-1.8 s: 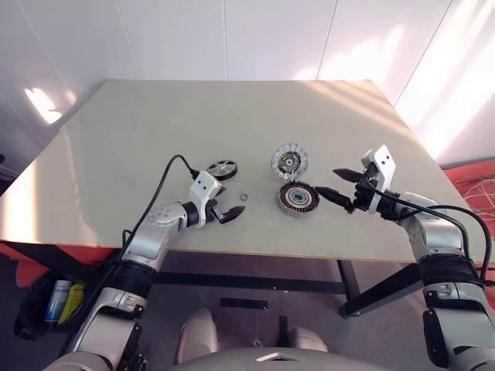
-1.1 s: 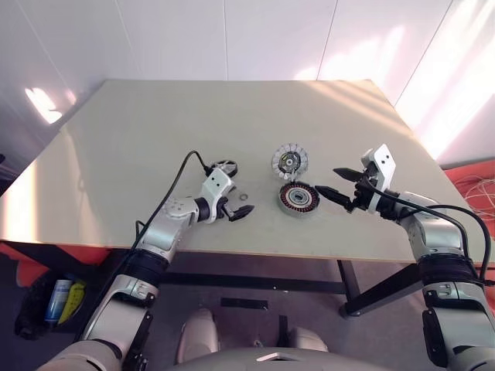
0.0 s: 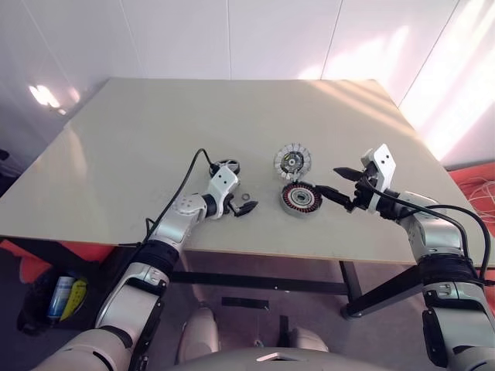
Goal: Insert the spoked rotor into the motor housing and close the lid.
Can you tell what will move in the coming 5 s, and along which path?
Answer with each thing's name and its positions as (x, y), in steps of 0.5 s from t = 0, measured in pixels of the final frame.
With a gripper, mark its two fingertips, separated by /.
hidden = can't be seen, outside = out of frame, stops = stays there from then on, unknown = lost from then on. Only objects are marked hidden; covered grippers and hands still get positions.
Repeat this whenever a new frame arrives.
left gripper: (258, 202)/(241, 183) (256, 201)/(245, 189) (254, 201)/(249, 194) (263, 205)/(260, 200) (268, 202)/(265, 197) (277, 192)/(274, 188) (295, 190)/(293, 185) (306, 194)/(304, 189) (307, 199)/(305, 194) stops

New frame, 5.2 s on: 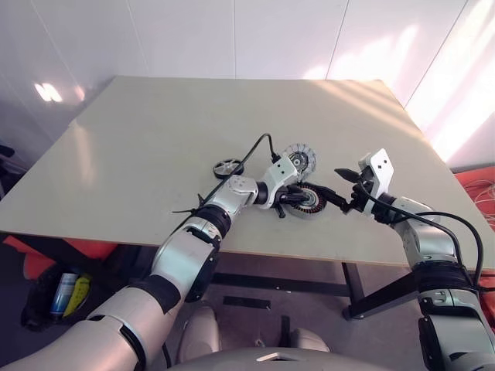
left gripper: (310, 199)/(307, 194) (310, 199)/(307, 194) (309, 190)/(305, 183) (307, 171)/(300, 161) (259, 176)/(252, 168) (249, 175)/(241, 169) (243, 172)/(234, 166) (235, 164)/(224, 158) stops
right gripper: (313, 186)/(334, 170) (313, 186)/(334, 170) (313, 185)/(334, 168) (312, 185)/(334, 167) (302, 194)/(307, 187) (285, 196)/(287, 193) (286, 200)/(287, 197) (288, 200)/(289, 196) (292, 192)/(293, 189) (295, 185)/(297, 182) (296, 187)/(298, 184)

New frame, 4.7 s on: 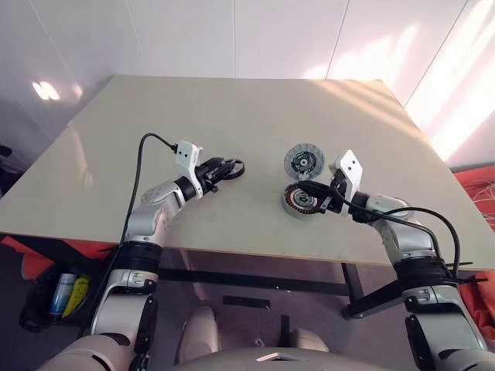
left gripper: (235, 164)/(224, 158) (234, 165)/(223, 159) (233, 166)/(222, 160) (232, 166)/(220, 160) (229, 164)/(218, 159) (227, 163)/(216, 158) (221, 168)/(210, 163) (215, 172)/(205, 169) (209, 169)/(197, 167) (205, 167)/(194, 166) (203, 166)/(192, 165)

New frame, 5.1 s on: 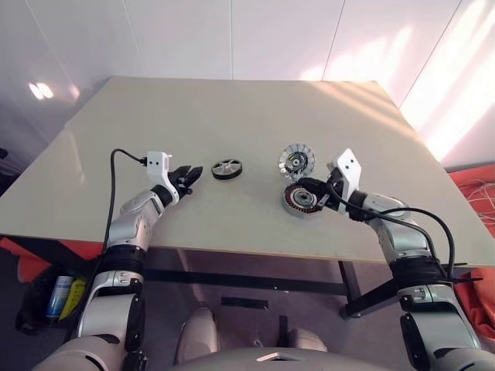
left gripper: (203, 166)/(191, 165) (203, 164)/(191, 164) (203, 163)/(191, 162) (203, 163)/(192, 162) (202, 163)/(190, 162) (201, 162)/(189, 162) (203, 164)/(195, 163) (210, 172)/(208, 168) (218, 174)/(216, 169) (224, 171)/(224, 164) (227, 170)/(227, 165)
right gripper: (297, 182)/(299, 179) (294, 190)/(296, 186) (295, 187)/(296, 184) (299, 180)/(300, 177) (296, 187)/(298, 184) (297, 183)/(298, 180) (307, 171)/(308, 168) (316, 165)/(318, 163) stops

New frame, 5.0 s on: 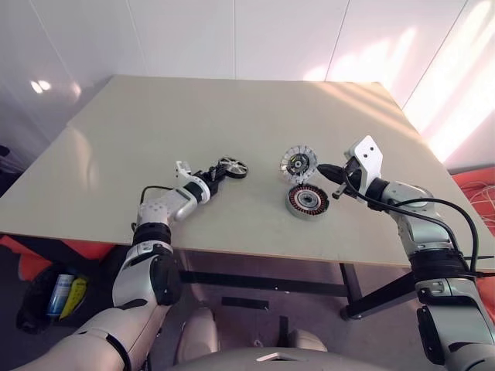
spoked rotor: (233, 168) (240, 170) (264, 176) (287, 182) (309, 188) (313, 194) (313, 197) (313, 200) stops
left gripper: (227, 170)/(227, 165) (233, 172)/(233, 166) (257, 176)/(257, 171) (280, 181)/(280, 176) (302, 185)/(302, 180) (306, 190)/(305, 185) (303, 194)/(307, 184) (297, 193)/(303, 180) (290, 192)/(295, 179) (269, 183)/(273, 173) (247, 171)/(249, 165)
right gripper: (316, 167)/(318, 165) (327, 165)/(329, 162) (334, 174)/(336, 171) (342, 183)/(343, 181) (347, 189)/(349, 187) (348, 187)/(349, 185) (348, 186)/(349, 184) (346, 185)/(348, 183) (345, 184)/(346, 182) (333, 185)/(335, 183) (319, 187)/(320, 185)

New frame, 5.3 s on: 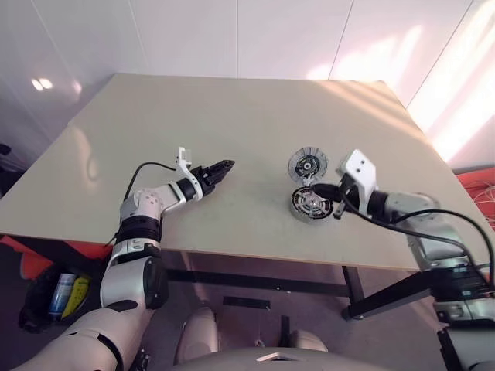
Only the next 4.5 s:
spoked rotor: (312, 202) (312, 202) (311, 202) (309, 201) (307, 200) (304, 198) (301, 198) (295, 196) (281, 191) (263, 185)
motor housing with copper coils: (312, 205) (311, 205) (310, 204) (309, 203) (306, 202) (304, 200) (300, 200) (294, 198) (279, 193) (259, 187)
round silver motor lid: (308, 165) (307, 165) (306, 165) (304, 164) (302, 164) (300, 163) (296, 164) (290, 162) (285, 163) (280, 167)
left gripper: (234, 164)/(234, 161) (230, 164)/(231, 161) (226, 162)/(227, 159) (222, 160)/(223, 157) (219, 160)/(220, 157) (216, 159)/(216, 156) (215, 161)/(215, 158) (215, 163)/(215, 160) (211, 165)/(211, 162) (203, 167)/(204, 164)
right gripper: (310, 188)/(312, 185) (314, 187)/(315, 183) (320, 197)/(321, 194) (328, 206)/(325, 197) (328, 217)/(321, 200) (329, 228)/(316, 202) (325, 220)/(310, 206) (312, 212)/(301, 208) (287, 205)/(282, 201) (258, 195)/(258, 192)

